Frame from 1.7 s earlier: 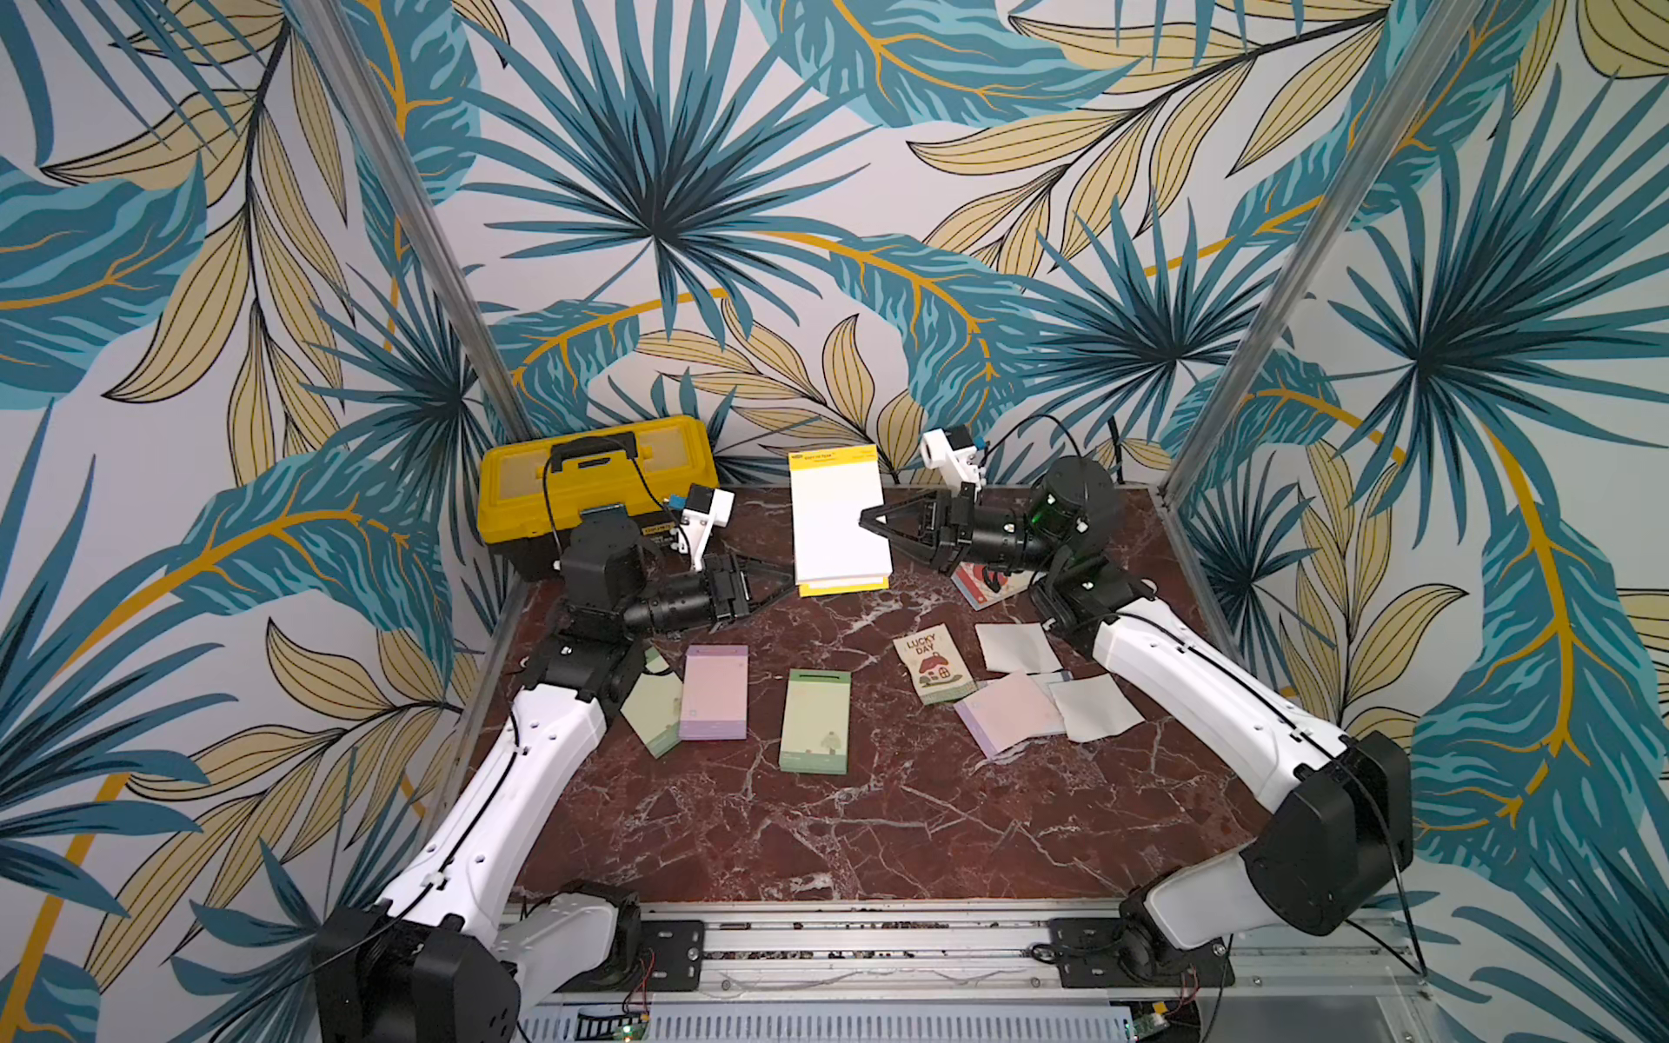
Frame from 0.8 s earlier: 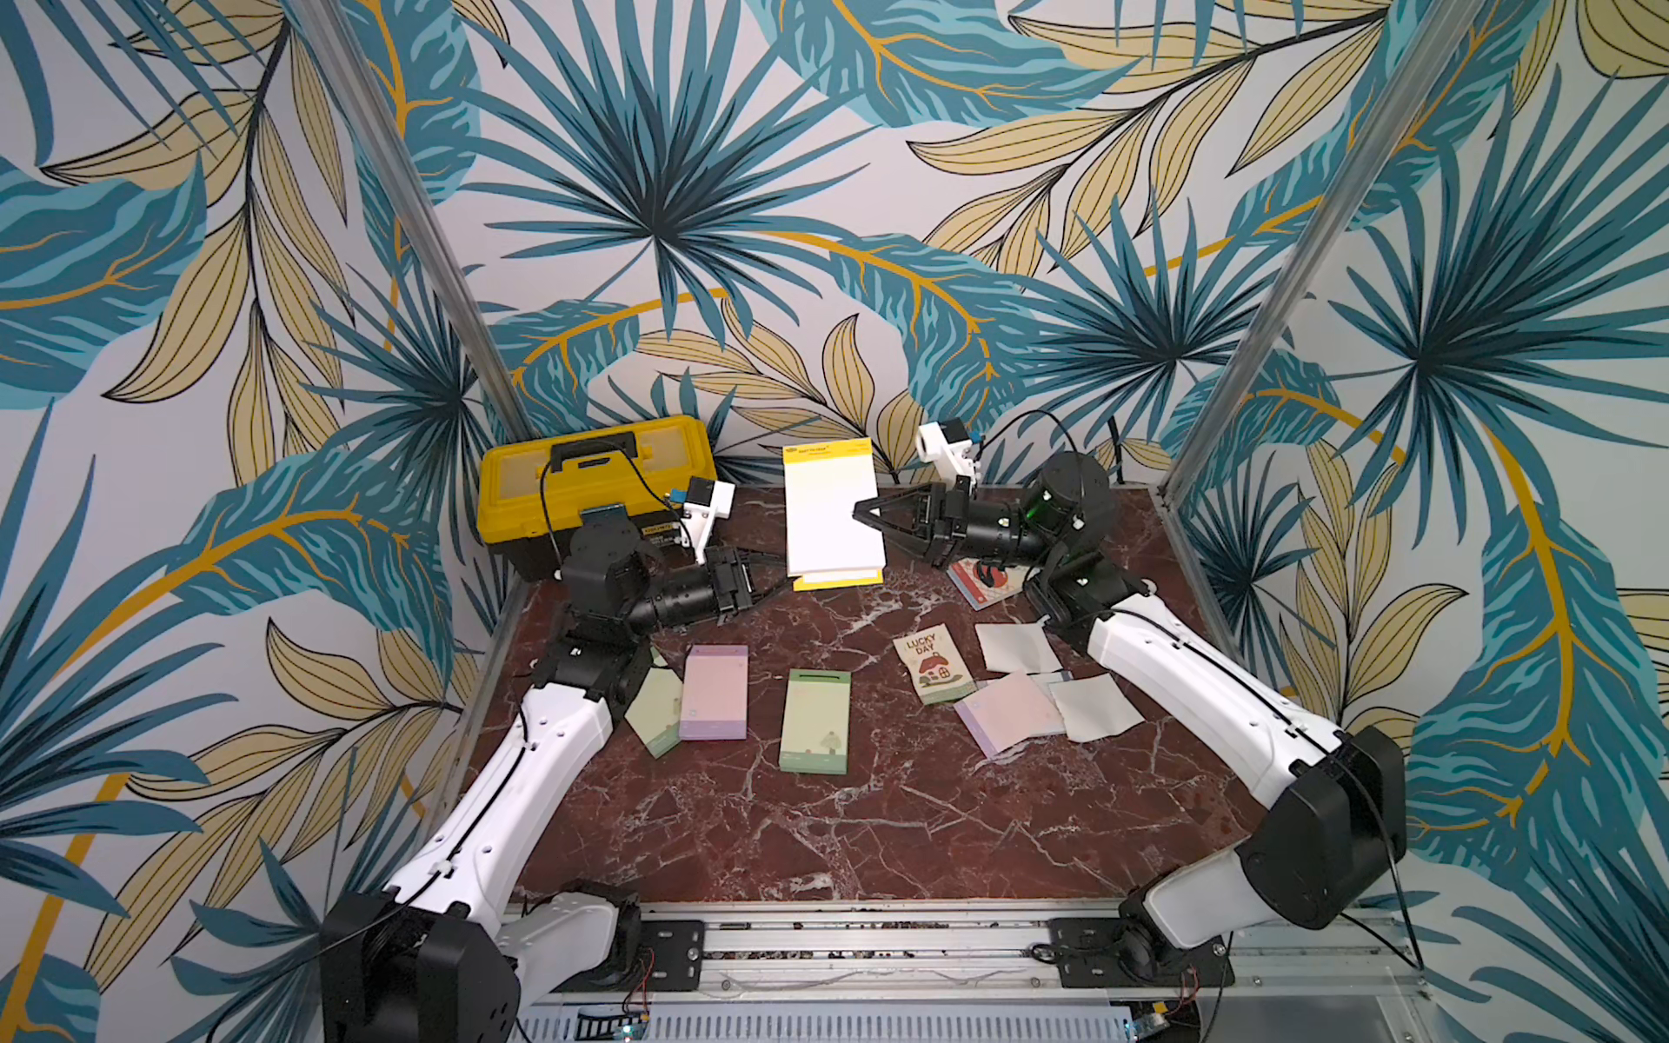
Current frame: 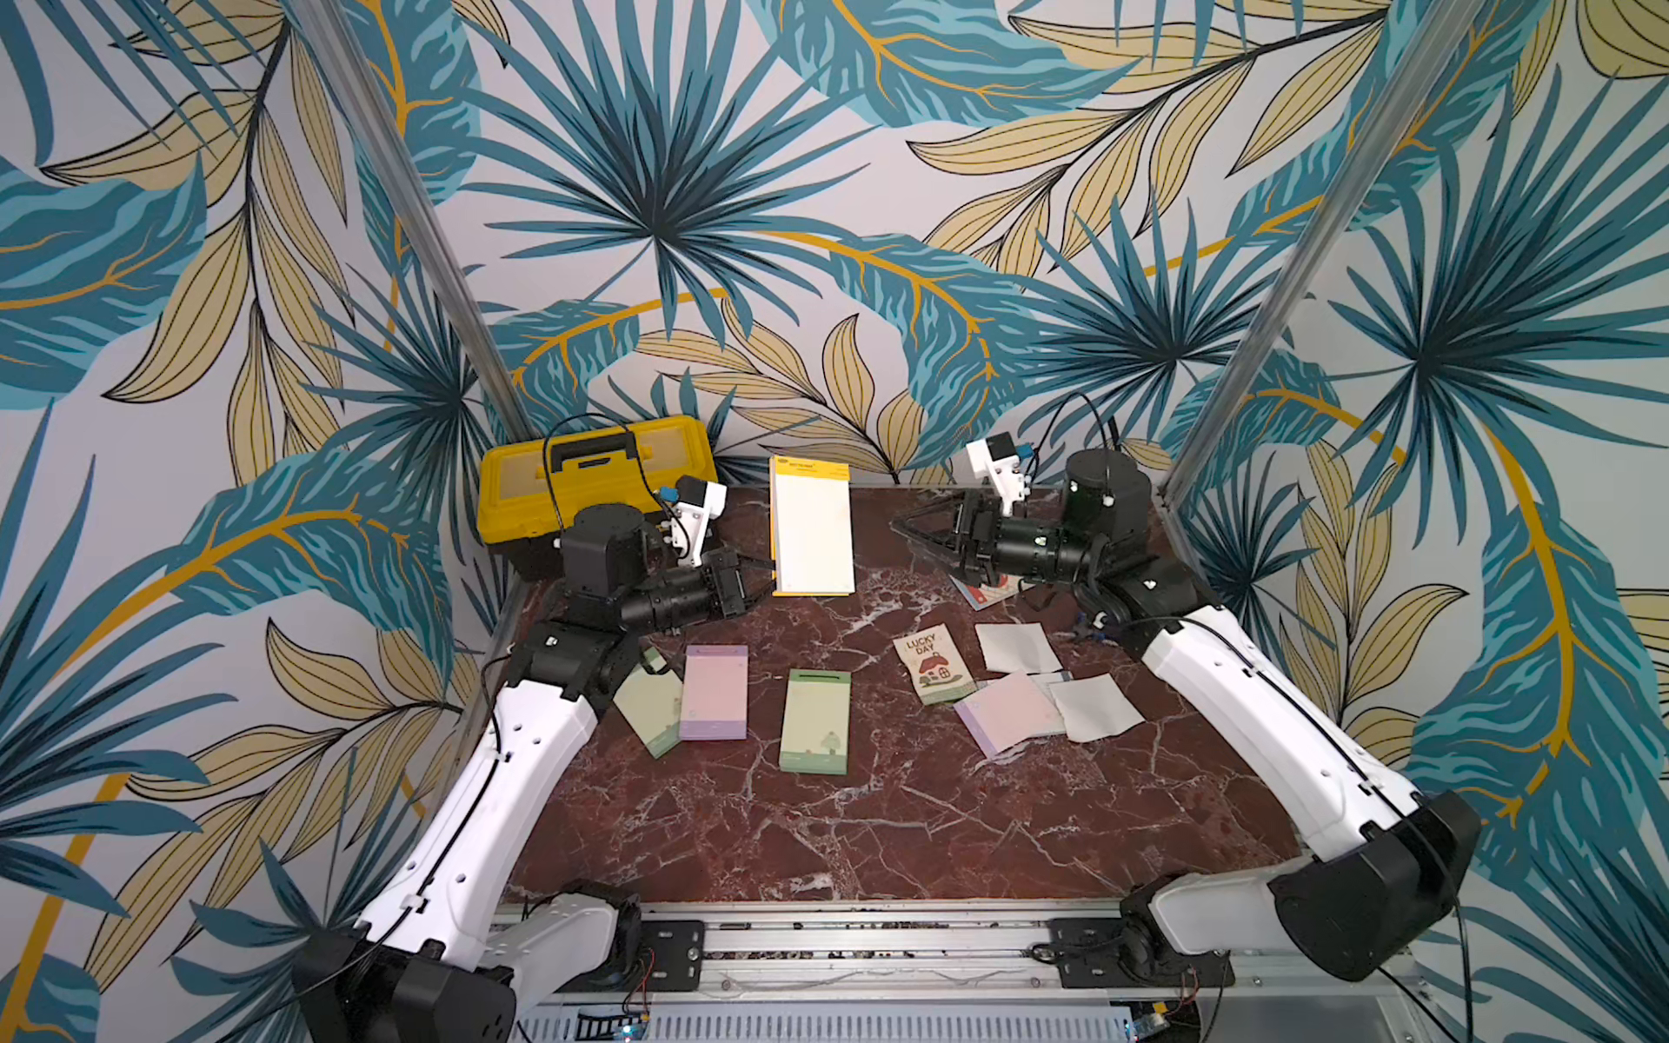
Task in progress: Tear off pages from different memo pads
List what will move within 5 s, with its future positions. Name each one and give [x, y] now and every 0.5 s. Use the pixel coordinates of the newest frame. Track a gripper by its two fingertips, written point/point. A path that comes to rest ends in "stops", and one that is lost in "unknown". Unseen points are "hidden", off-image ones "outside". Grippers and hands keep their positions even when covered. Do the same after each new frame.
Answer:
right gripper: [889, 521]/[892, 529] [854, 556]/[856, 567] [815, 571]/[818, 582] [788, 559]/[791, 568] [782, 549]/[785, 560] [786, 554]/[787, 564] [789, 557]/[789, 568] stops

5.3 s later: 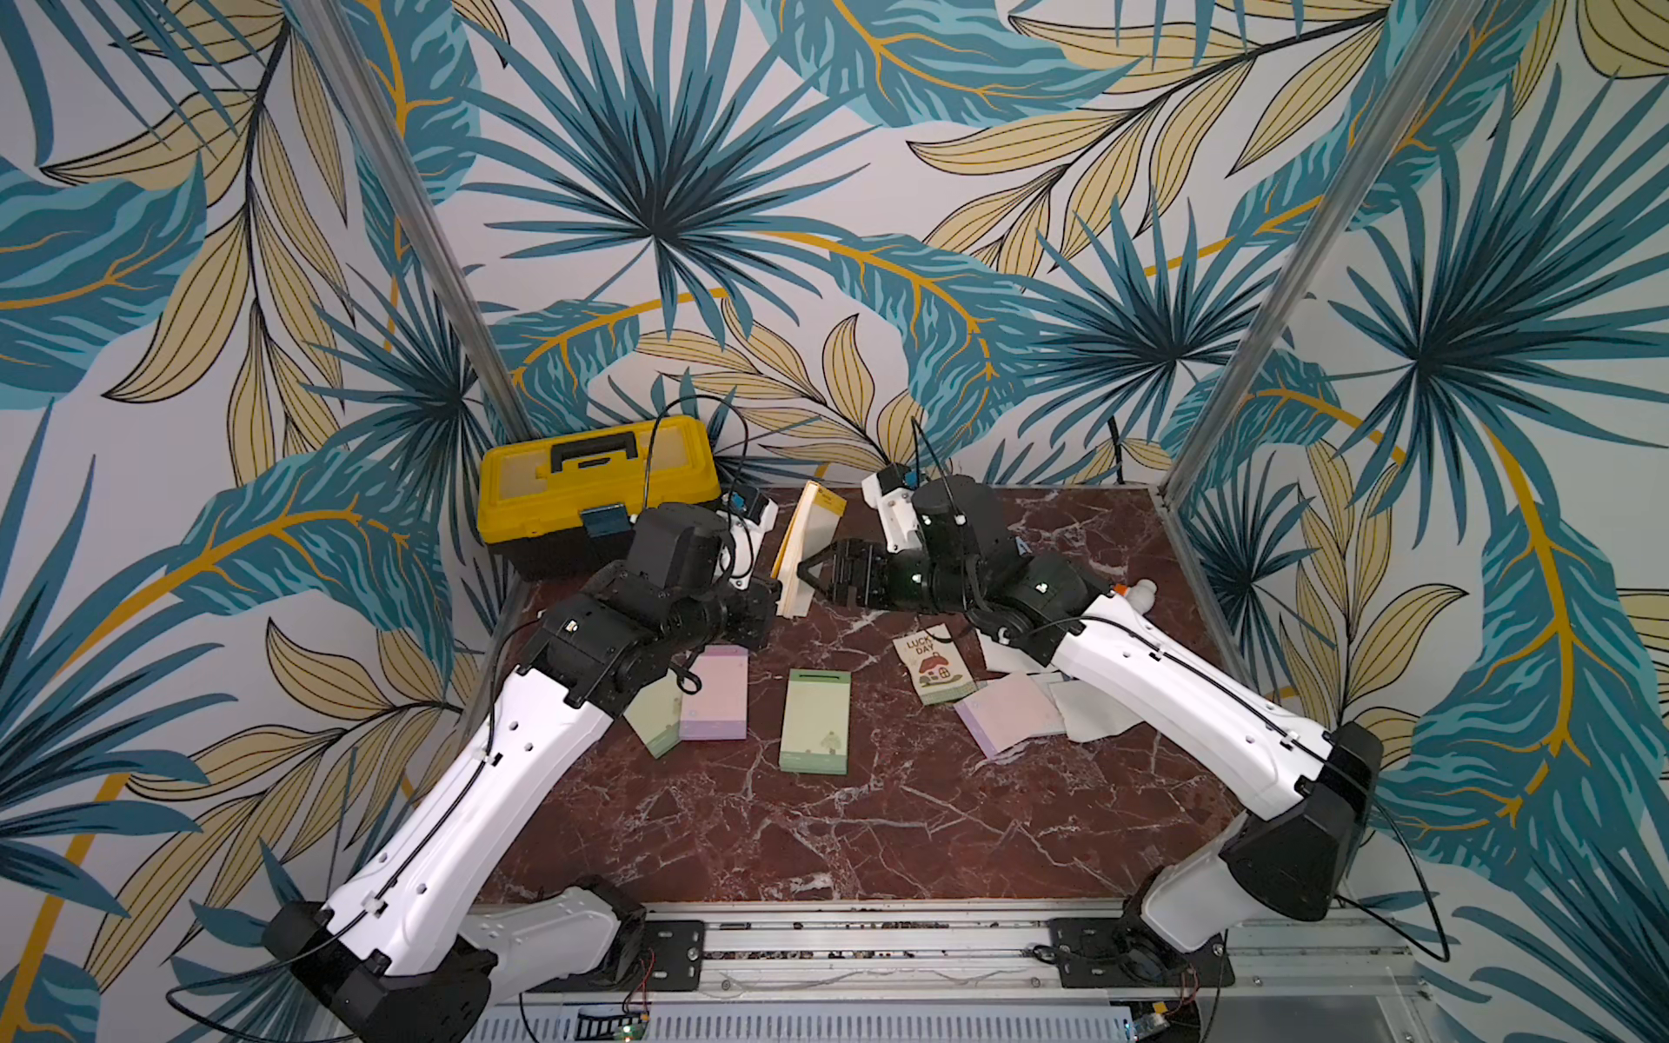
yellow memo pad with white pages: [808, 548] [812, 548] [817, 548] [824, 551] [832, 553] [834, 555] [837, 558] stops
white memo page: [811, 555] [814, 555] [819, 556] [827, 558] [834, 561] [837, 563] [840, 566] stops
right gripper: [795, 566]/[795, 574] [799, 566]/[799, 575] [805, 565]/[805, 576] [814, 564]/[814, 576] [824, 563]/[824, 576] [827, 566]/[827, 579] stops

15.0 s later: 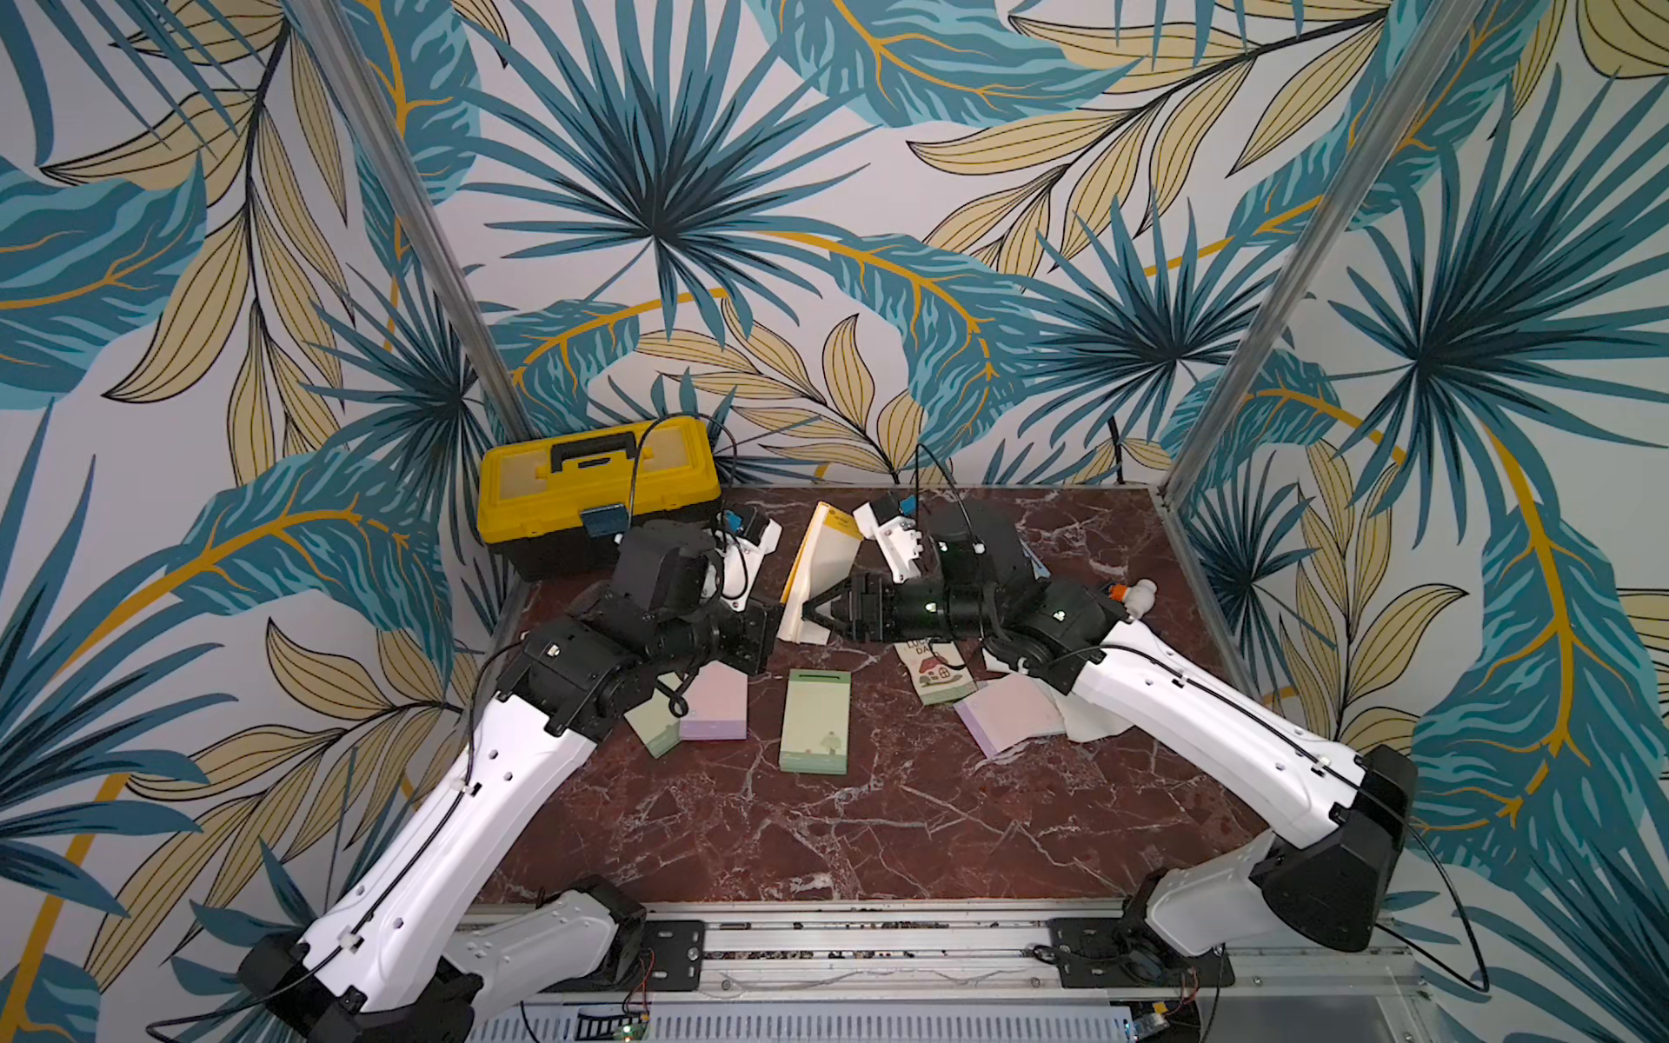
yellow memo pad with white pages: [821, 571] [827, 568] [831, 566] [832, 566] [836, 570] [840, 576] [845, 581] [845, 582] [845, 583] [857, 581] [888, 572]
white memo page: [824, 579] [832, 576] [838, 574] [840, 576] [847, 578] [857, 581] [866, 584] [908, 610] [950, 636] [977, 654] [981, 660]
left gripper: [790, 613]/[790, 623] [798, 610]/[798, 621] [802, 608]/[802, 618] [801, 610]/[801, 620] [804, 613]/[804, 624] [809, 617]/[809, 627] [814, 621]/[814, 631] [813, 616]/[813, 626] [812, 611]/[812, 621] [820, 602]/[820, 614] [842, 587]/[841, 604]
right gripper: [803, 602]/[803, 615] [806, 602]/[806, 615] [817, 598]/[817, 611] [821, 599]/[821, 610] [841, 592]/[841, 601] [865, 581]/[865, 590] [889, 571]/[889, 579] [915, 595]/[916, 603] [941, 619]/[943, 627] [954, 622]/[956, 630] [947, 593]/[948, 602]

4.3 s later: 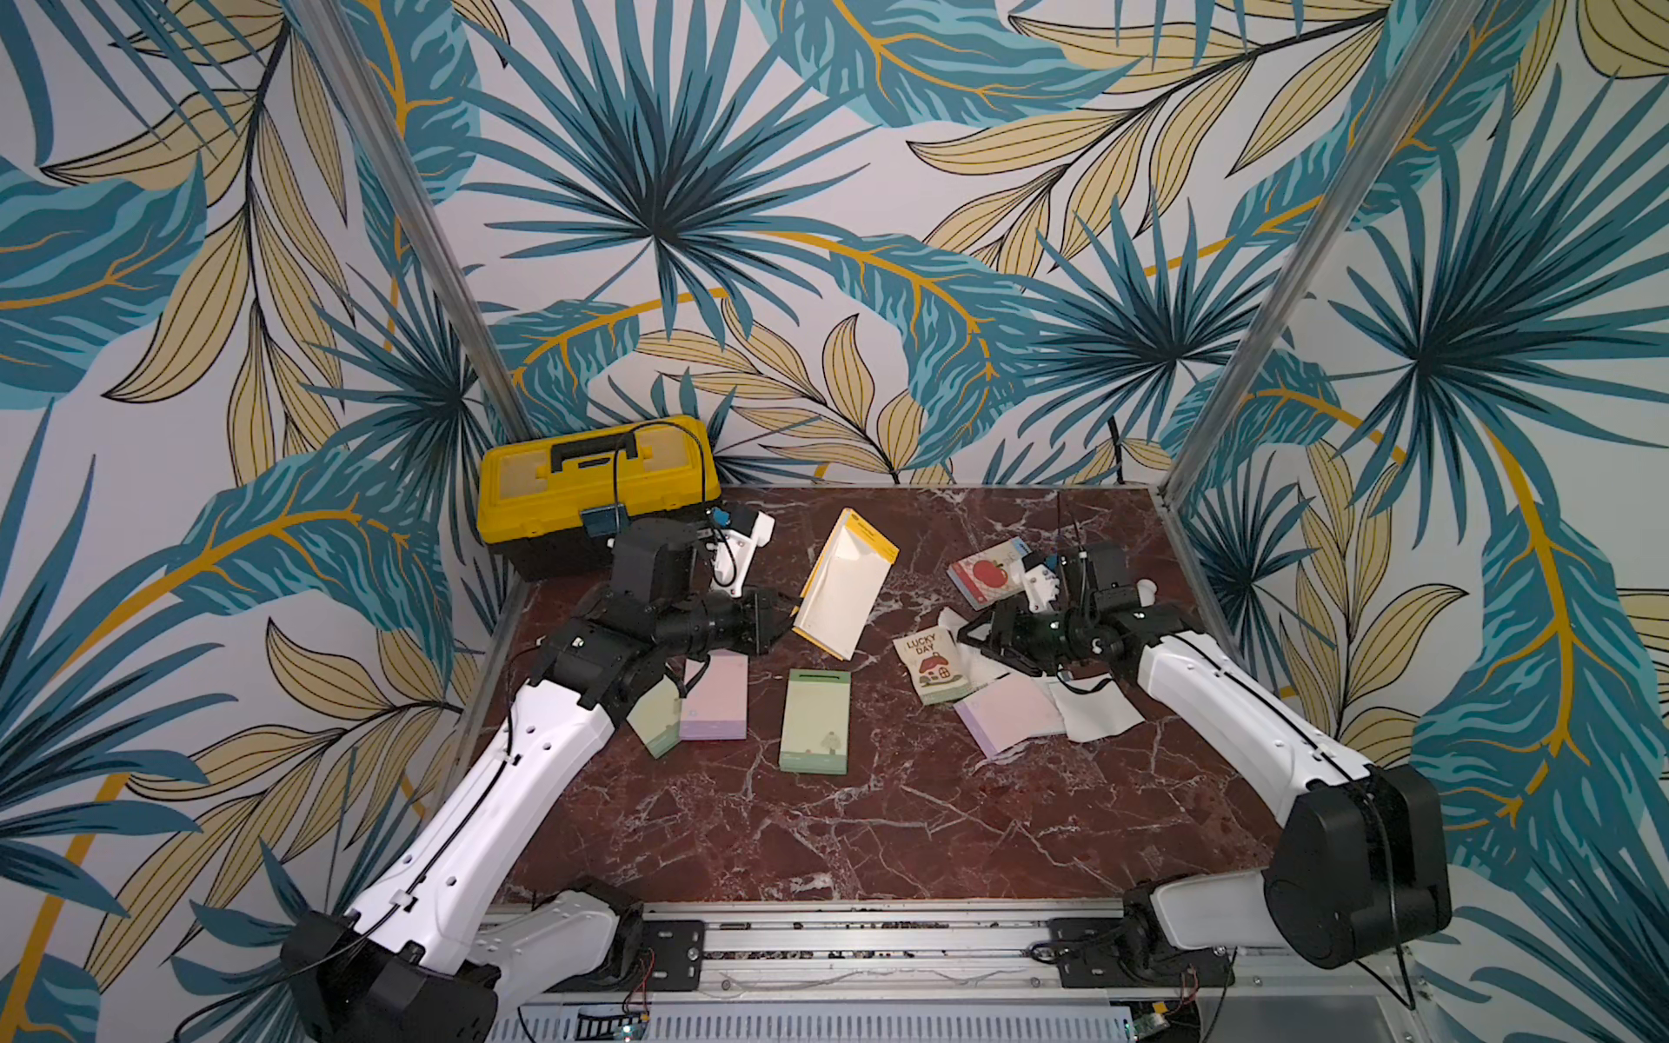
yellow memo pad with white pages: [845, 584] [876, 576] [906, 567] [930, 565] [923, 584] [917, 604] [905, 615] [900, 613] [894, 613] [887, 610] [879, 608]
left gripper: [811, 608]/[811, 618] [833, 593]/[832, 608] [856, 578]/[854, 597] [875, 566]/[873, 590] [883, 566]/[880, 591] [890, 566]/[888, 592] [902, 589]/[894, 608] [902, 592]/[894, 610] [897, 592]/[889, 610] [889, 584]/[883, 605] [881, 576]/[876, 600]
right gripper: [957, 634]/[960, 641] [950, 605]/[951, 614] [942, 576]/[943, 586] [935, 556]/[935, 567] [928, 574]/[928, 585] [922, 591]/[922, 604] [907, 600]/[907, 613] [902, 595]/[902, 608] [897, 595]/[897, 608] [889, 592]/[889, 605] [881, 589]/[881, 602]

